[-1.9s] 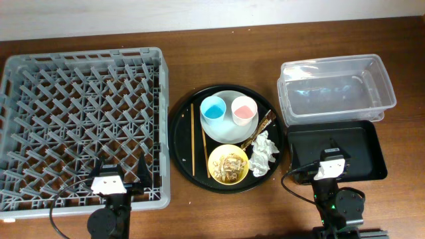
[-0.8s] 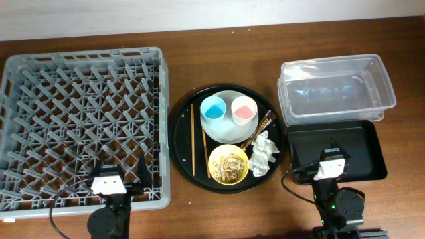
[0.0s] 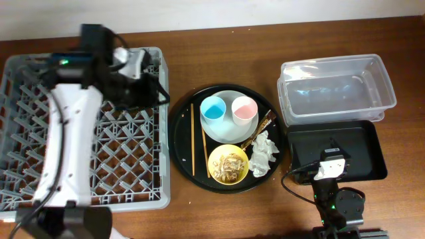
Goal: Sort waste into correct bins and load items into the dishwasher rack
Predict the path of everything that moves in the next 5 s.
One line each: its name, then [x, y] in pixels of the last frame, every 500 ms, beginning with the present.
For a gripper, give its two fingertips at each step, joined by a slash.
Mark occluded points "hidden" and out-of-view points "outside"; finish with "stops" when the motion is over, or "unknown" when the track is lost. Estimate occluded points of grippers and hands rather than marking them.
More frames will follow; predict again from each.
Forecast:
wooden chopstick: [193, 139] [193, 139] [193, 139] [185, 120] [167, 111] [151, 124] [153, 123] stops
wooden chopstick: [205, 142] [205, 142] [205, 142] [205, 142] [205, 142] [204, 142] [204, 142] [204, 142] [197, 131] [165, 117] [136, 127]
blue cup: [213, 110] [213, 110] [213, 110] [213, 110] [213, 110] [214, 110] [214, 111] [215, 111] [219, 109] [224, 107] [224, 107]
robot's left gripper: [158, 103]/[170, 99] [191, 142]/[211, 145] [188, 143]/[197, 143] [192, 137]/[192, 137] [150, 109]/[150, 109] [145, 119]/[157, 119] [181, 122]/[193, 122] [201, 144]/[210, 144] [204, 147]/[204, 147] [165, 124]/[165, 124] [127, 126]/[139, 127]

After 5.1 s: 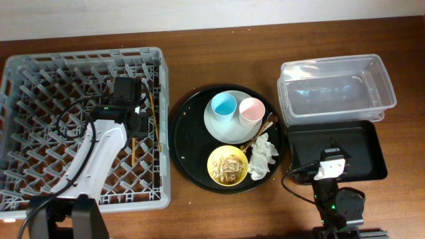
yellow bowl: [228, 166] [228, 166] [228, 166] [228, 166] [228, 166] [228, 166] [228, 166] [229, 166] [229, 167] [314, 145] [341, 132]
brown and gold wrapper: [260, 131] [260, 131] [260, 131] [260, 131] hidden hidden [314, 82] stops
crumpled white napkin: [262, 157] [262, 157] [262, 157] [263, 158] [283, 138] [310, 105] stops
food scraps: [228, 169] [228, 169] [228, 169] [228, 169] [228, 169] [228, 169] [228, 169] hidden hidden [337, 147] [338, 156]
robot's left gripper: [121, 127]/[140, 127] [141, 128]/[173, 129] stops
robot's right gripper: [293, 145]/[328, 139] [299, 140]/[337, 133] [262, 137]/[289, 146] [243, 144]/[267, 153] [290, 117]/[290, 118] [304, 70]/[336, 83] [206, 191]/[219, 180] [213, 183]/[218, 179] [222, 173]/[223, 173] [314, 128]/[315, 128] [355, 126]/[355, 126]

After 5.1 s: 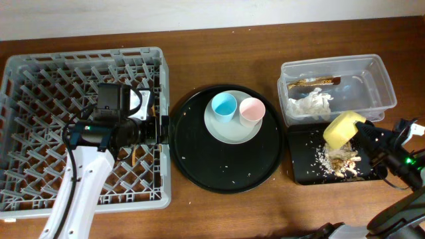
blue cup: [224, 107] [224, 107] hidden hidden hidden hidden [215, 114] [194, 110] [104, 68] [124, 79] [128, 86]
yellow bowl: [343, 129] [326, 133] [290, 145] [255, 158] [226, 168] stops
robot's left gripper: [142, 128]/[173, 128] [142, 128]/[173, 129] [141, 128]/[173, 128] [141, 128]/[173, 128] [141, 128]/[173, 128] [214, 114]/[215, 140] [213, 119]/[214, 133] [210, 116]/[211, 130] [95, 83]/[113, 76] [116, 83]/[132, 78] [118, 97]/[150, 87]
robot's right gripper: [357, 124]/[357, 124] [323, 125]/[323, 125] [207, 170]/[221, 163] [206, 118]/[217, 109] [239, 105]/[240, 105] [224, 126]/[224, 126] [241, 101]/[242, 97] [238, 132]/[238, 131] [267, 139]/[269, 138] [266, 140]/[269, 139] [250, 125]/[258, 122]

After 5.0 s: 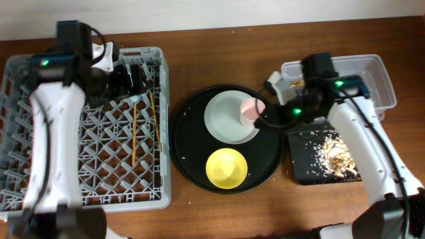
pink cup: [252, 112] hidden [216, 112] [210, 110] [188, 108] [140, 106] [124, 116] [127, 125] [129, 133] stops
pale grey plate: [233, 117] [233, 117] [233, 117] [233, 117] [233, 117] [233, 117] [233, 117] [233, 117] [233, 117] [233, 117] [209, 113]
robot's left gripper: [117, 95]/[149, 85] [138, 115]/[171, 110] [199, 103]/[205, 123] [212, 112]/[214, 127] [206, 110]/[209, 123] [102, 112]/[123, 106] [109, 116]/[128, 109] [107, 129]/[137, 118] [124, 129]/[155, 121] [123, 131]/[155, 122] [140, 115]/[166, 110]
robot's right gripper: [254, 126]/[261, 123] [242, 121]/[243, 121] [224, 122]/[224, 122] [219, 118]/[219, 117] [223, 124]/[225, 119] [241, 142]/[245, 139] [242, 143]/[247, 139] [236, 148]/[253, 137] [199, 135]/[211, 127] [251, 117]/[264, 115] [246, 88]/[246, 88]

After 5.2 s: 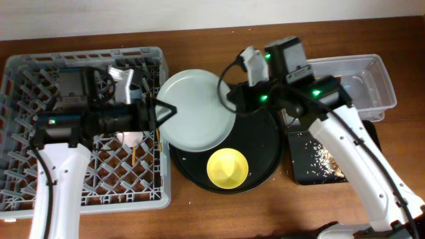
pale grey plate: [196, 110] [152, 96] [136, 84] [144, 84] [144, 84] [144, 84] [144, 84] [144, 84] [144, 85] [146, 89] [146, 90]
yellow bowl: [228, 168] [228, 168] [228, 168] [228, 168] [218, 153] [199, 124] [169, 113] [138, 102] [112, 93] [115, 92] [117, 91]
robot's left gripper: [160, 111]/[174, 110] [141, 102]/[144, 101] [125, 75]/[129, 74] [114, 80]/[148, 73] [232, 165]/[250, 173] [230, 143]/[230, 143] [97, 91]/[97, 91] [64, 82]/[59, 78] [90, 75]/[106, 53] [98, 110]/[98, 110] [101, 73]/[119, 66]
robot's right gripper: [228, 98]/[228, 98] [256, 102]/[276, 100] [258, 107]/[289, 105] stops

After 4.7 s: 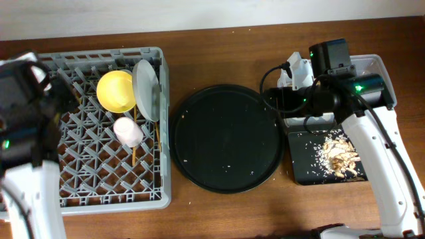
yellow bowl: [117, 91] [117, 91] [117, 91] [118, 91] [119, 91] [118, 90] [117, 97] [116, 110] hidden hidden hidden
robot's left gripper: [56, 87]/[56, 87] [127, 65]/[135, 58] [126, 71]/[126, 70] [120, 81]/[136, 72] [112, 74]/[127, 59] [93, 76]/[93, 76] [89, 100]/[87, 96] [123, 96]/[157, 94] [134, 101]/[169, 102] stops
robot's right gripper: [258, 107]/[289, 105] [258, 107]/[289, 105] [258, 107]/[289, 105] [258, 107]/[289, 105] [258, 107]/[289, 105] [258, 107]/[289, 105] [258, 107]/[289, 105] [258, 107]/[289, 105] [271, 111]/[304, 104] [339, 224]/[384, 192] [278, 149]/[313, 132]

